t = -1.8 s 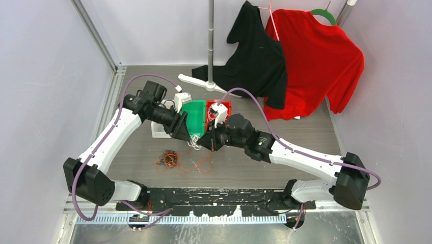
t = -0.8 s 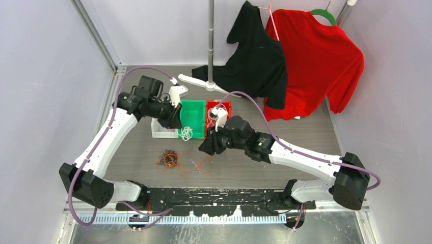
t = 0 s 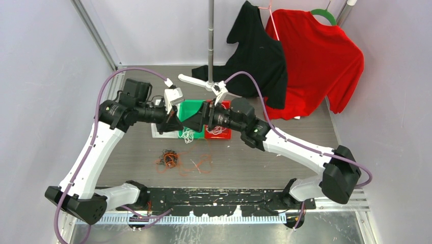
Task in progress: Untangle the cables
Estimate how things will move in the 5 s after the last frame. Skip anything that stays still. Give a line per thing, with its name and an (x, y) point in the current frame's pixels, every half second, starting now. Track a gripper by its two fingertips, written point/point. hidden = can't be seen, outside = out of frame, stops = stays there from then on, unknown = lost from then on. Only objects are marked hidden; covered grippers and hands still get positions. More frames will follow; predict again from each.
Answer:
white cable: (188, 135) (187, 134) (187, 130) (189, 127) (191, 127) (191, 126) (194, 115) (196, 116) (201, 116) (196, 119) (193, 121)
robot's left gripper: (184, 127)/(184, 128) (185, 125)/(185, 125) (188, 123)/(188, 124) (189, 122)/(189, 122) (189, 122)/(189, 123) (189, 123)/(190, 124) (191, 123)/(191, 124) (189, 118)/(189, 118) (187, 115)/(187, 116) (183, 122)/(183, 123) (175, 120)/(176, 120)
robot's right gripper: (182, 123)/(192, 119) (184, 129)/(190, 127) (185, 130)/(191, 128) (181, 130)/(188, 127) (188, 128)/(195, 126) (185, 126)/(192, 124) (184, 117)/(194, 117) (198, 113)/(207, 116) (209, 109)/(216, 114) (197, 114)/(198, 115) (199, 122)/(199, 123)

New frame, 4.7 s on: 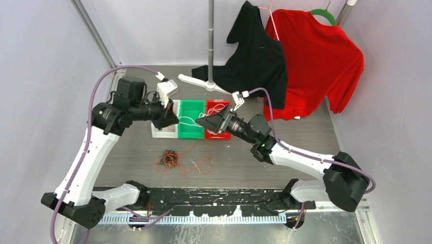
white cable: (192, 121) (194, 121) (195, 125) (195, 129) (199, 126) (193, 128) (186, 138) (182, 143) (182, 144) (182, 136) (182, 129)
robot's left gripper: (179, 120)/(179, 120) (175, 120)/(175, 120) (180, 123)/(181, 123) (182, 126)/(182, 127) (182, 134)/(182, 135) (173, 122)/(180, 141) (173, 115)/(176, 124) (185, 129)/(186, 136) (186, 135)/(185, 143) (185, 130)/(185, 131) (181, 122)/(182, 122)
robot's right gripper: (196, 120)/(197, 121) (200, 123)/(201, 123) (203, 128)/(209, 127) (199, 127)/(201, 127) (208, 116)/(208, 116) (198, 117)/(198, 117) (191, 135)/(191, 134) (187, 137)/(188, 137) (186, 137)/(186, 137) (186, 135)/(194, 124) (188, 124)/(197, 118)

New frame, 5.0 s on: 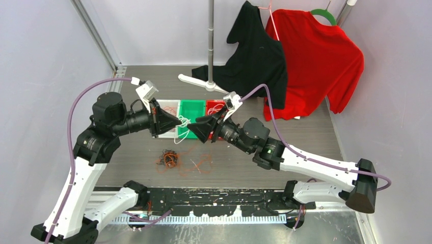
white cable: (182, 128) (183, 127) (182, 127) (180, 127) (180, 127) (188, 127) (195, 131) (194, 126) (185, 131) (176, 141) (180, 149)
robot's left gripper: (181, 121)/(182, 121) (180, 120)/(181, 120) (180, 120)/(181, 121) (177, 120)/(177, 120) (177, 118)/(177, 119) (178, 122)/(179, 123) (181, 137)/(181, 137) (172, 130)/(172, 130) (171, 123)/(171, 124) (176, 130)/(177, 131) (176, 140)/(177, 140)
robot's right gripper: (188, 125)/(195, 119) (203, 123)/(203, 123) (191, 131)/(198, 125) (188, 135)/(195, 129) (176, 134)/(181, 130) (198, 124)/(198, 124) (212, 122)/(212, 122) (222, 120)/(222, 120) (209, 132)/(209, 132) (193, 147)/(203, 131) (180, 143)/(182, 139)

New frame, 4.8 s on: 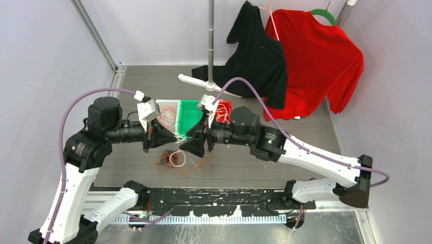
white cable: (178, 148) (185, 151) (186, 155) (188, 158) (190, 158) (196, 150) (206, 137) (215, 125) (217, 121) stops
robot's left gripper: (177, 137)/(177, 138) (174, 134)/(177, 147) (181, 130)/(183, 139) (182, 138)/(183, 144) (182, 141)/(183, 148) (182, 137)/(182, 138) (160, 118)/(175, 132) (140, 112)/(159, 123) (151, 132)/(163, 143) (157, 141)/(165, 150) (163, 148)/(168, 155)
robot's right gripper: (180, 146)/(185, 134) (189, 143)/(189, 143) (189, 148)/(189, 148) (188, 151)/(188, 151) (189, 152)/(189, 152) (190, 149)/(190, 149) (216, 112)/(216, 112) (217, 109)/(227, 106) (212, 103)/(232, 100) (195, 146)/(206, 139) (192, 160)/(201, 153)

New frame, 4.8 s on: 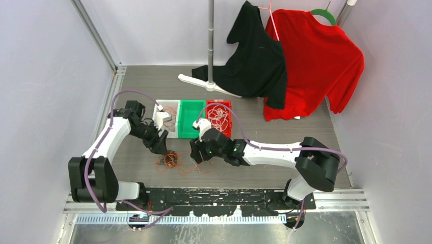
black cable: (169, 158) (169, 158) (167, 156) (165, 152) (167, 149) (175, 146) (179, 141) (178, 136) (178, 133) (157, 138) (152, 141)
orange cable: (182, 162) (182, 162) (179, 160) (177, 158) (179, 157) (186, 155) (190, 153) (193, 151) (196, 151) (184, 154) (168, 153)
robot's left gripper: (162, 146)/(167, 153) (165, 151)/(168, 155) (166, 147)/(166, 147) (166, 145)/(166, 146) (165, 145)/(166, 146) (157, 136)/(157, 137) (150, 127)/(150, 127) (133, 111)/(134, 111) (132, 110)/(133, 111) (123, 122)/(124, 123) (138, 135)/(138, 136)
robot's right gripper: (191, 155)/(201, 149) (195, 168)/(203, 161) (193, 168)/(205, 157) (173, 161)/(182, 146) (181, 153)/(181, 152) (195, 154)/(195, 154) (201, 153)/(202, 152) (208, 152)/(208, 152) (213, 154)/(214, 154) (217, 147)/(219, 146) (202, 160)/(212, 153)

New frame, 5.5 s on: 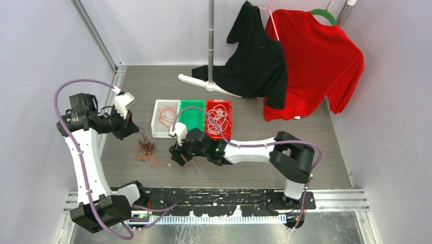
black cable: (146, 144) (151, 146) (159, 144) (168, 151) (176, 161) (179, 164) (178, 164) (175, 162) (176, 154) (185, 150) (194, 146)
orange cable: (150, 152) (155, 155) (166, 152) (177, 157) (186, 163) (188, 164) (186, 163) (184, 159) (188, 154) (198, 154) (208, 154)
robot's left gripper: (139, 129)/(139, 129) (139, 126)/(139, 126) (136, 120)/(136, 120) (137, 125)/(142, 129) (162, 138)/(168, 156) (181, 146)/(182, 156) (182, 152)/(182, 160) (180, 153)/(180, 154) (170, 144)/(170, 144) (162, 142)/(162, 142) (138, 118)/(139, 118)
robot's right gripper: (172, 158)/(180, 146) (166, 166)/(170, 157) (180, 161)/(180, 161) (196, 159)/(196, 159) (194, 164)/(194, 164) (192, 164)/(192, 164) (186, 159)/(186, 159) (187, 157)/(187, 157) (199, 157)/(199, 157) (206, 158)/(206, 158) (221, 157)/(221, 157)

